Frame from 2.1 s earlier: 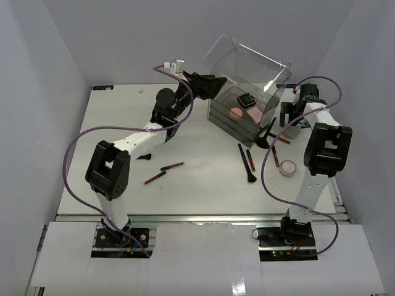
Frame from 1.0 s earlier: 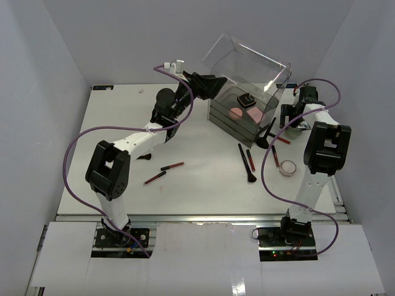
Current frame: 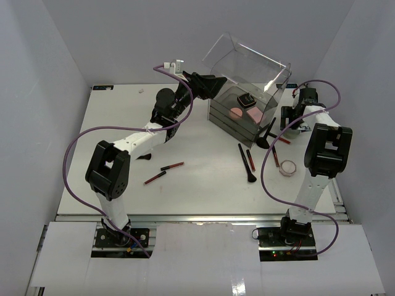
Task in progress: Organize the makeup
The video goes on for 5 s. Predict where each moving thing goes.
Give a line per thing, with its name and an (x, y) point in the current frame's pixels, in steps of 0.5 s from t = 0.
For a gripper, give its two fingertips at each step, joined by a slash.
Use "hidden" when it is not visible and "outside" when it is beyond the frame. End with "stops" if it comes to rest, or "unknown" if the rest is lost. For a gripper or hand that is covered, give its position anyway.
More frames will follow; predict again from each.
pale green round puff: (292, 131) (292, 131) (292, 131) (290, 131) (270, 143) hidden hidden hidden hidden (254, 104) (254, 104)
robot's left gripper: (214, 75)/(225, 77) (214, 75)/(225, 77) (214, 75)/(225, 77) (214, 76)/(225, 78) (214, 76)/(225, 78) (214, 77)/(225, 78) (214, 77)/(225, 78) (215, 74)/(226, 76) (215, 74)/(226, 76) (215, 75)/(226, 76) (209, 86)/(221, 87)
robot's right gripper: (284, 130)/(302, 131) (283, 133)/(301, 134) (282, 132)/(298, 134) (282, 135)/(298, 136) (274, 143)/(289, 135) (238, 167)/(242, 148) (231, 136)/(237, 118) (236, 116)/(243, 101) (244, 110)/(253, 96) (239, 115)/(248, 99) (227, 173)/(223, 152)

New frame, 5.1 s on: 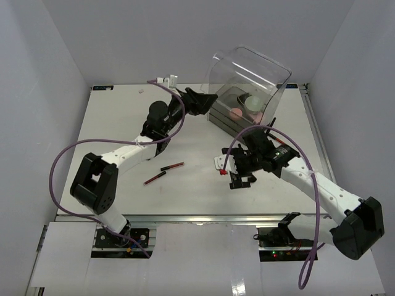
robot's left gripper: (204, 94)/(216, 95) (193, 128)/(204, 127) (214, 134)/(221, 130) (226, 120)/(228, 118) (225, 120)/(228, 117) (227, 118)/(229, 117) (229, 117)/(230, 116) (228, 119)/(228, 119) (216, 129)/(216, 129) (207, 131)/(212, 127) (190, 127)/(200, 126)
robot's right gripper: (230, 184)/(225, 162) (246, 160)/(254, 141) (255, 151)/(267, 139) (257, 149)/(270, 137) (258, 149)/(271, 137) (258, 148)/(271, 137) (259, 148)/(272, 137) (259, 148)/(273, 137) (260, 148)/(273, 137) (257, 154)/(270, 141) (260, 157)/(274, 145)

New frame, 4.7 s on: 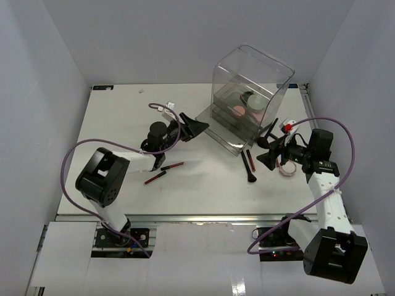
red lip gloss with black cap: (251, 160) (251, 160) (251, 160) (251, 160) (251, 160) (251, 158) (244, 148) (231, 135) (227, 141) stops
red lip gloss with black cap: (155, 178) (155, 178) (155, 178) (155, 178) (155, 178) (155, 178) (155, 178) (155, 178) (155, 178) (155, 179) (158, 185)
robot's left gripper: (202, 128)/(208, 125) (173, 123)/(185, 122) (166, 141)/(180, 149) (166, 149)/(180, 158) (166, 149)/(180, 158) (166, 149)/(180, 158) (167, 152)/(182, 160) (166, 158)/(180, 163) (176, 156)/(187, 165) (174, 159)/(182, 167) (176, 162)/(179, 164)
robot's right gripper: (257, 156)/(269, 144) (262, 158)/(277, 148) (252, 165)/(264, 157) (250, 166)/(259, 159) (252, 164)/(257, 160) (256, 162)/(257, 161) (247, 154)/(248, 152) (233, 140)/(236, 136) (229, 145)/(237, 130) (234, 155)/(239, 139) (236, 155)/(241, 140)

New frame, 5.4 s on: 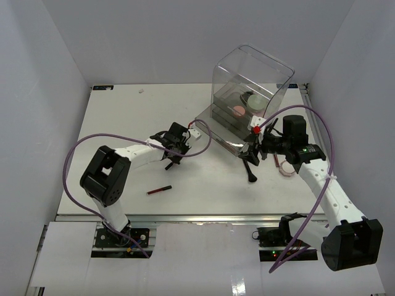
red lip gloss with black cap: (174, 162) (163, 143) (152, 136) (151, 139) (148, 141) (143, 143) (142, 144) (140, 146) (140, 147) (141, 144) (156, 139)
red lip gloss with black cap: (159, 190) (161, 201) (162, 213) (158, 213) (154, 218) (153, 222) (153, 222) (151, 223) (151, 219) (158, 197) (218, 134)
robot's left gripper: (178, 157)/(179, 159) (163, 135)/(165, 136) (153, 129)/(155, 129) (151, 131)/(154, 131) (149, 133)/(151, 134) (143, 134)/(146, 135) (142, 136)/(145, 136) (141, 137)/(143, 137) (140, 139)/(142, 139) (141, 135)/(143, 135) (157, 131)/(159, 131)
robot's right gripper: (238, 155)/(243, 140) (211, 213)/(205, 204) (172, 223)/(169, 219) (167, 221)/(165, 216) (164, 215)/(159, 202) (157, 220)/(156, 217) (157, 225)/(156, 218) (155, 224)/(154, 218) (151, 223)/(151, 221) (158, 198)/(158, 196) (217, 135)/(218, 134)

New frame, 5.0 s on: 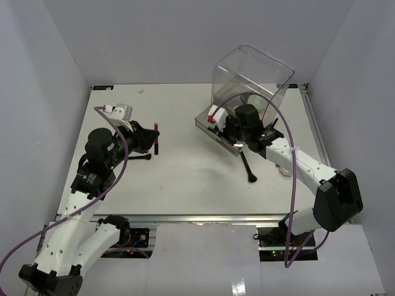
red lip gloss with black cap: (156, 139) (178, 136) (208, 125) (223, 123) (232, 123) (228, 125) (216, 128) stops
red lip gloss with black cap: (218, 134) (232, 130) (229, 133) (225, 140) stops
red lip gloss with black cap: (275, 156) (275, 156) (275, 156) (275, 156) (275, 156) (275, 156) (275, 156) (276, 156) (277, 151) (262, 145) (242, 140)
round pink-rimmed powder compact: (288, 168) (288, 168) (288, 168) (288, 168) (288, 168) (288, 168) (288, 168) (289, 168) (296, 168) stops
robot's left gripper: (157, 131)/(159, 131) (175, 128)/(177, 128) (209, 118)/(210, 118) (216, 117)/(224, 111) (207, 110)/(218, 110) (174, 122)/(190, 132) (173, 124)/(189, 136) stops
robot's right gripper: (218, 135)/(218, 133) (227, 132)/(234, 122) (250, 131)/(259, 120) (255, 137)/(268, 123) (266, 139)/(279, 128) (275, 150)/(286, 146) (273, 156)/(281, 153) (275, 156)/(278, 155) (275, 151)/(277, 150) (269, 148)/(270, 147) (234, 131)/(235, 129)

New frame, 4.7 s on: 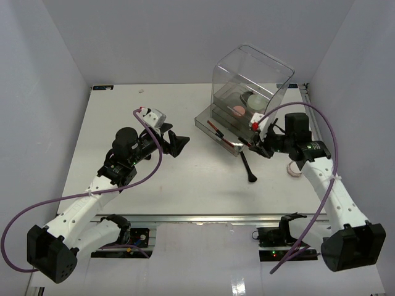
red lip gloss with black cap: (248, 144) (237, 135) (234, 134) (233, 139) stops
robot's right gripper: (249, 147)/(250, 145) (233, 133)/(234, 131) (235, 136)/(236, 134) (233, 137)/(237, 131) (266, 157)/(271, 147) (282, 143)/(290, 136) (281, 143)/(289, 138) (281, 144)/(287, 140) (282, 142)/(287, 139) (285, 145)/(288, 143) (286, 145)/(287, 144)

